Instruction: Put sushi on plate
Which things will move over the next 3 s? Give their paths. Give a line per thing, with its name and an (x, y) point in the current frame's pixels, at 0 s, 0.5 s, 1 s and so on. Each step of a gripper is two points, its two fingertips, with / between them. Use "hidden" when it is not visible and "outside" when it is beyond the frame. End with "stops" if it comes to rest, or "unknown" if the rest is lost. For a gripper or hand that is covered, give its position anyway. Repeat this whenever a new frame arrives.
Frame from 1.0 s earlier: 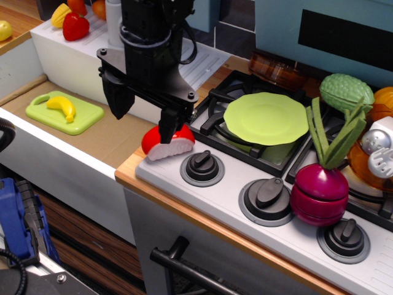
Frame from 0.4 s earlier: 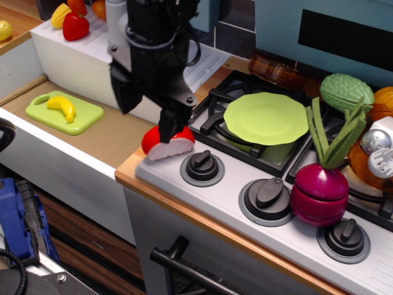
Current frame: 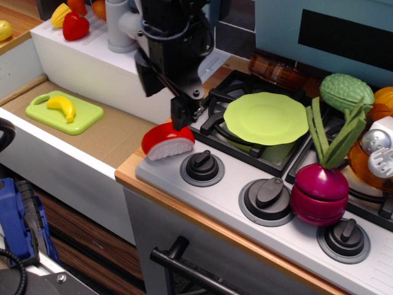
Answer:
red and white toy sushi: (168, 142) (168, 142) (167, 141) (168, 142) (174, 127) (196, 93) (237, 79)
black robot gripper: (149, 96)/(178, 130) (154, 105)/(181, 135) (150, 119)/(174, 148) (151, 130)/(174, 157) (161, 122)/(181, 144) (186, 89)/(207, 112) (227, 77)/(247, 98)

